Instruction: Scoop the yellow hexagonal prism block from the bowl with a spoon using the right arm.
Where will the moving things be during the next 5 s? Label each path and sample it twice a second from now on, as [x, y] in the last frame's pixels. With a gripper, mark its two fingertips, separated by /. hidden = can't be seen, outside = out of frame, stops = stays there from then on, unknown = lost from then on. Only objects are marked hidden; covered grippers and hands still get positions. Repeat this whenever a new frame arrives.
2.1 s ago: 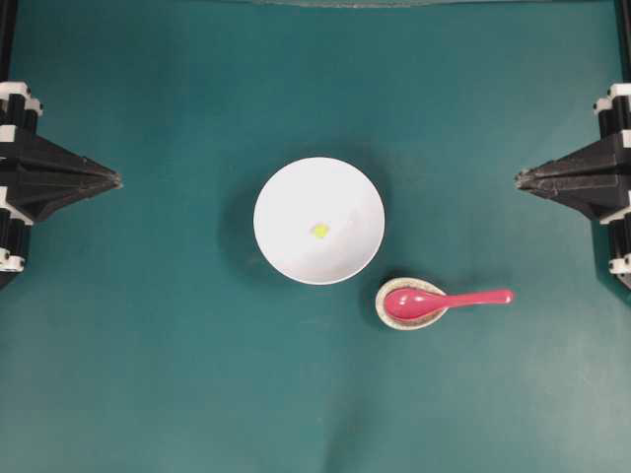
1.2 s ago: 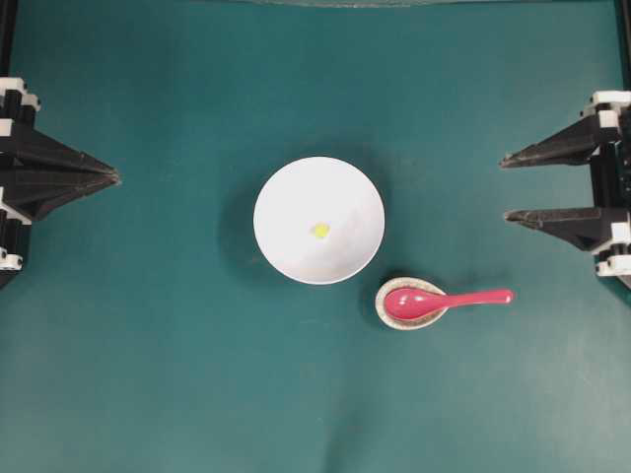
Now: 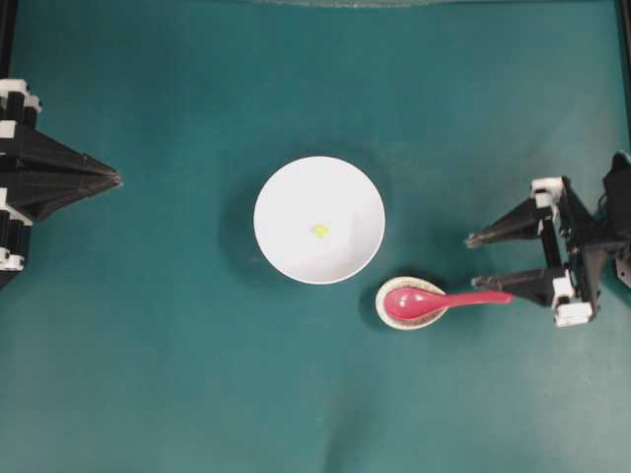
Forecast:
red spoon: [441, 302] [441, 302] [441, 302] [441, 302] [441, 302] [441, 302] [439, 300] [425, 276] [402, 232] [382, 220] [363, 223]
robot's right gripper: [488, 293]/[477, 232] [475, 317]/[468, 257] [468, 327]/[461, 269] [468, 327]/[461, 268] [467, 323]/[461, 274] [466, 325]/[460, 276] [463, 316]/[459, 282] [454, 293]/[451, 257] [424, 250]/[424, 213] [401, 229]/[403, 193] [378, 235]/[379, 201]

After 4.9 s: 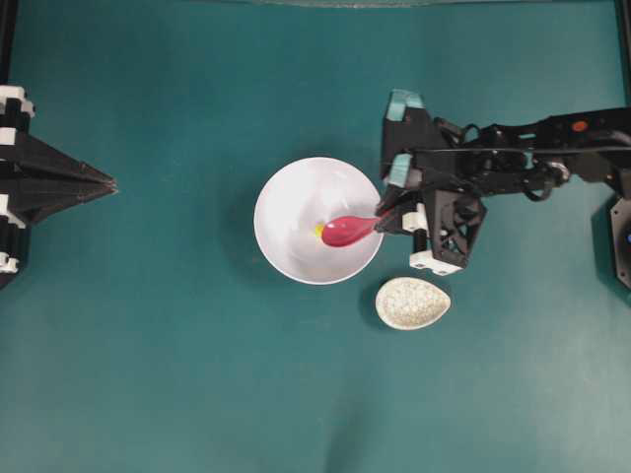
red spoon: [364, 225] [359, 217] [365, 222] [355, 221] [345, 221] [336, 219] [327, 217] stops
yellow hexagonal block: [319, 231] [319, 231] [319, 231] [311, 229] [302, 228] [293, 224] [283, 219] [273, 215] stops
robot's right gripper: [380, 235]/[382, 201] [377, 226]/[380, 193] [380, 232]/[383, 200] [369, 232]/[372, 201] [358, 231]/[361, 200] [351, 228]/[355, 196] [342, 227]/[346, 195] [333, 227]/[337, 194] [334, 230]/[338, 197] [335, 228]/[340, 195] [338, 231]/[343, 198]

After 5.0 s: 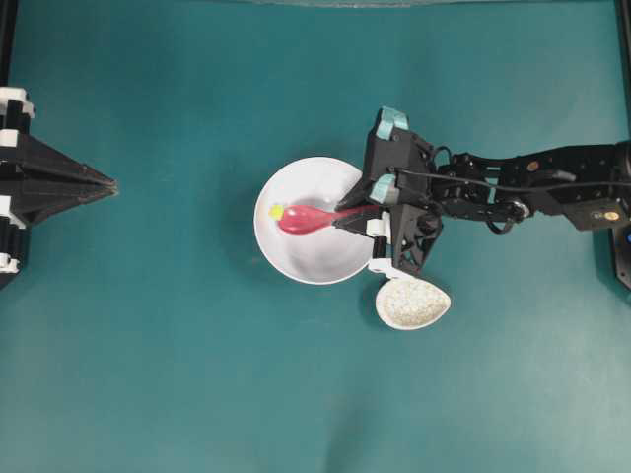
red spoon: [322, 217] [325, 215] [327, 213] [327, 213] [332, 216] [328, 218] [325, 215] [321, 213] [316, 210] [317, 201] [329, 186]
yellow hexagonal block: [276, 212] [277, 208] [278, 204] [278, 203] [285, 209] [285, 205] [288, 207] [291, 209] [284, 207] [285, 198] [296, 184]
robot's right gripper: [338, 231]/[343, 198] [341, 230]/[347, 197] [343, 228]/[349, 196] [342, 228]/[349, 195] [346, 231]/[352, 199] [347, 234]/[354, 203] [342, 230]/[350, 199] [339, 228]/[346, 196] [333, 226]/[341, 195] [334, 219]/[340, 185] [350, 203]/[356, 167]

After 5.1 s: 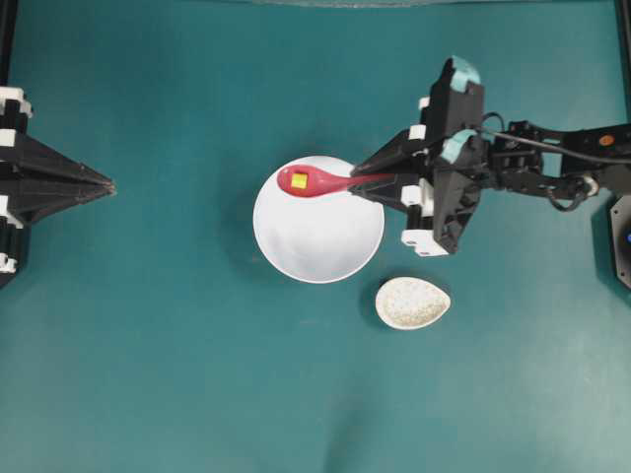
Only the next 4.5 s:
red spoon: [332, 182] [349, 177] [359, 174] stops
yellow hexagonal block: [299, 180] [315, 175] [324, 172] stops
robot's right gripper: [355, 199]/[361, 163] [382, 192]/[388, 155] stops

